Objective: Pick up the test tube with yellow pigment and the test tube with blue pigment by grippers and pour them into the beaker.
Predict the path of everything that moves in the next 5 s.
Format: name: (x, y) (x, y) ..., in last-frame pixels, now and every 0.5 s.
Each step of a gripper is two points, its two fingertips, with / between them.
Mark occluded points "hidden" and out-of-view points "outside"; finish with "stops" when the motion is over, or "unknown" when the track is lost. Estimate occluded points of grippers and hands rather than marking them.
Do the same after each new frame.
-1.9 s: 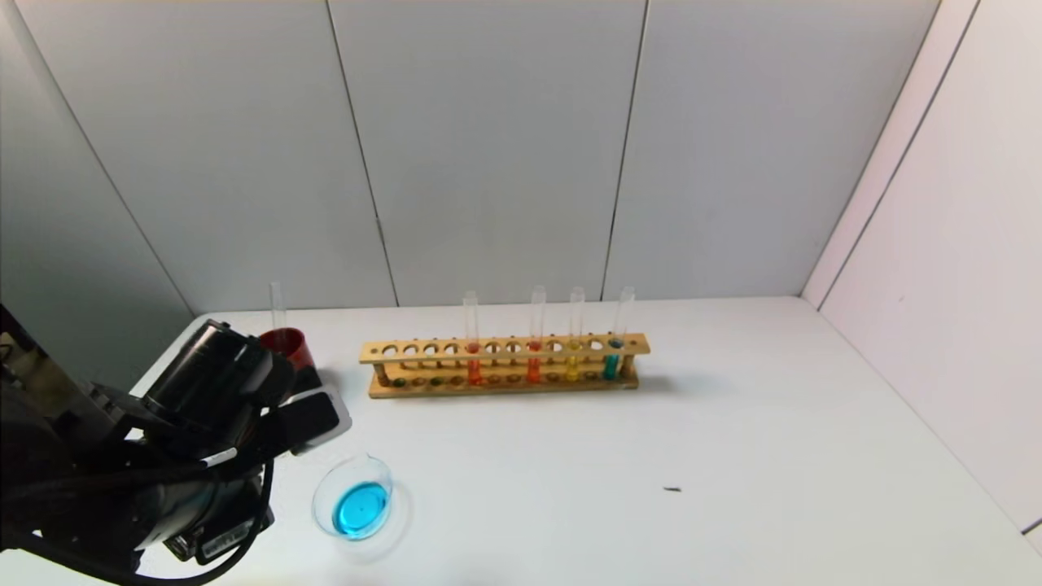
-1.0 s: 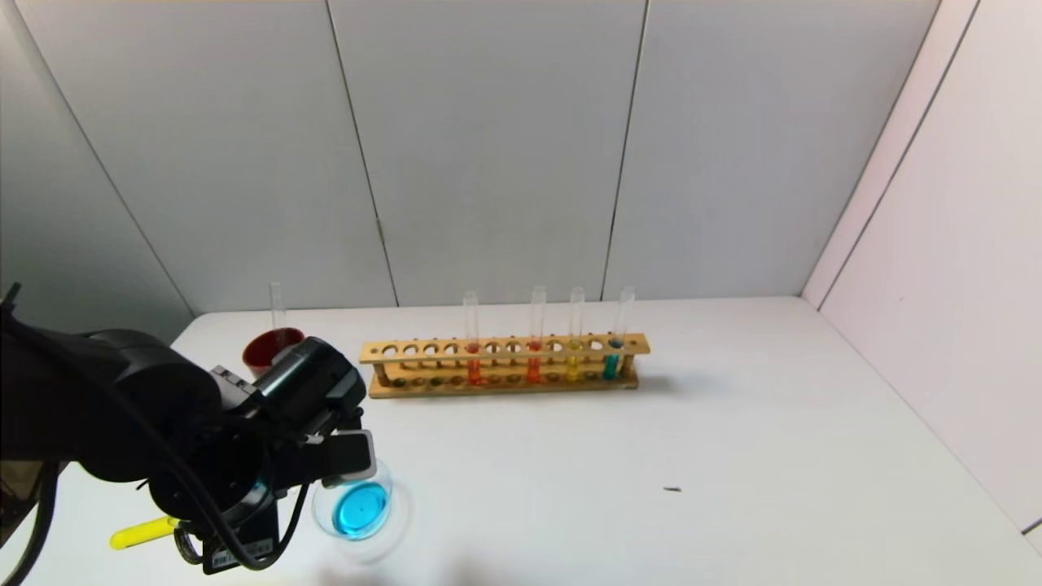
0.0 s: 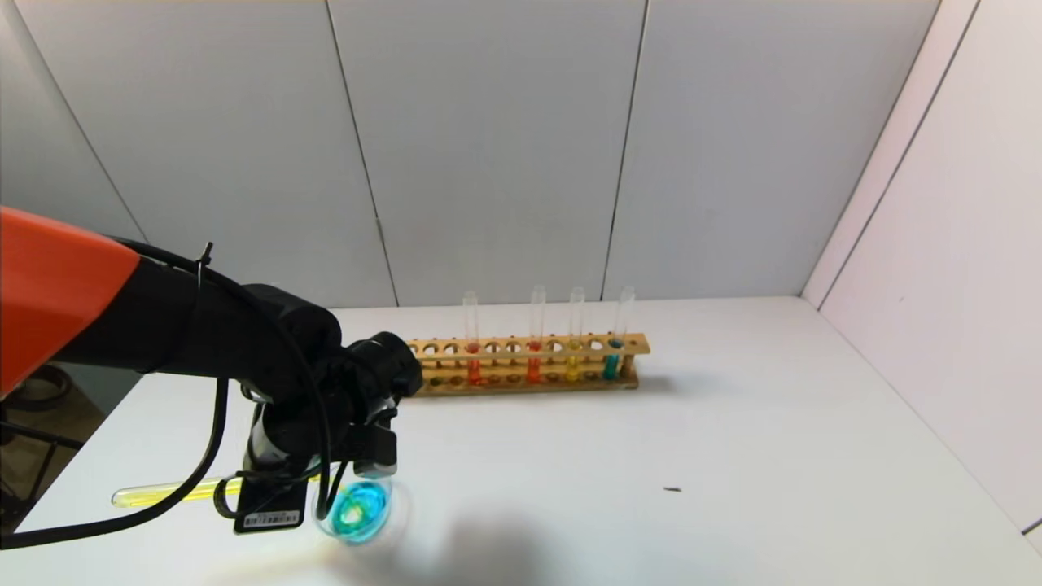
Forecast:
test tube with yellow pigment: (228, 487) (226, 478) (228, 471) (230, 467) (251, 466) (257, 462) (256, 456) (252, 461) (247, 467) (218, 465) (209, 400)
robot's left gripper: (274, 464)/(272, 479) (278, 464)/(276, 478) (275, 455)/(273, 469) (276, 455)/(272, 470) (297, 456)/(293, 470) (299, 457)/(295, 471) (300, 455)/(296, 469) (302, 454)/(297, 469) (302, 446)/(302, 461) (271, 417)/(280, 430) (235, 320)/(250, 326)

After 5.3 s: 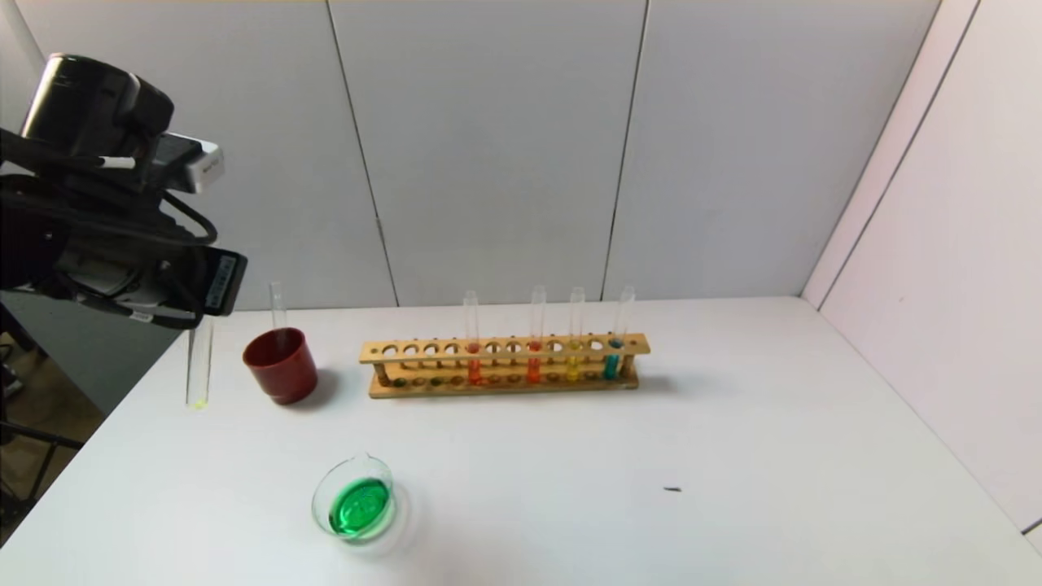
test tube with yellow pigment: (202, 330) (233, 266) (262, 280) (269, 308) (273, 333) stops
robot's left gripper: (206, 269)/(222, 272) (227, 224)/(240, 225) (260, 246)/(272, 247) (269, 270)/(280, 271) (272, 305)/(283, 305) (247, 308)/(290, 310) (180, 262)/(271, 269) outside/(133, 283) outside outside outside

